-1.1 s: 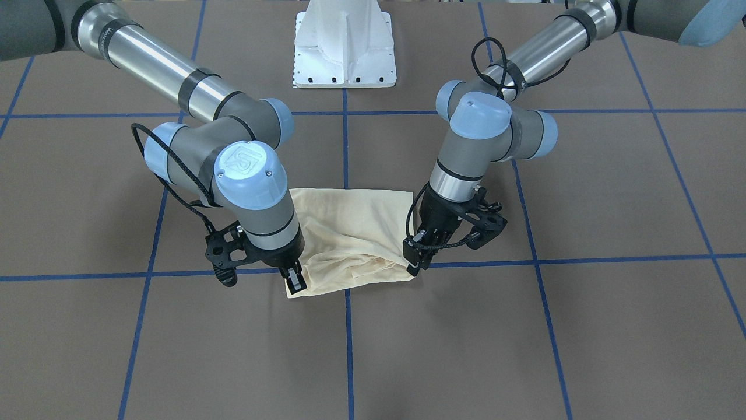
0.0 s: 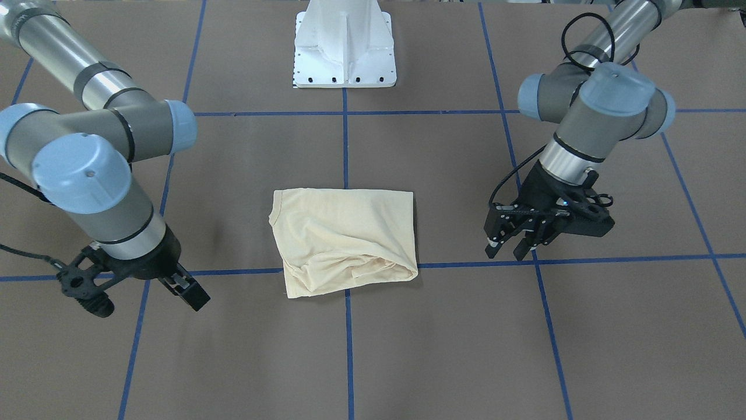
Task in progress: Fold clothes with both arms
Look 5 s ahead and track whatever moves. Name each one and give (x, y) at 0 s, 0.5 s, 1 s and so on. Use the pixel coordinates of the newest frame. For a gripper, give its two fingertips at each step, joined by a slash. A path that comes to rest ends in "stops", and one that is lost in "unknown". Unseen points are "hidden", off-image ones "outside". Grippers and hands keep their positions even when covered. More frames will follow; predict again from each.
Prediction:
robot's left gripper: (514, 259)/(487, 257) (648, 228)/(618, 218) outside outside outside outside outside outside outside stops
robot's right gripper: (203, 305)/(170, 275) (46, 271)/(0, 256) outside outside outside outside outside outside outside outside outside

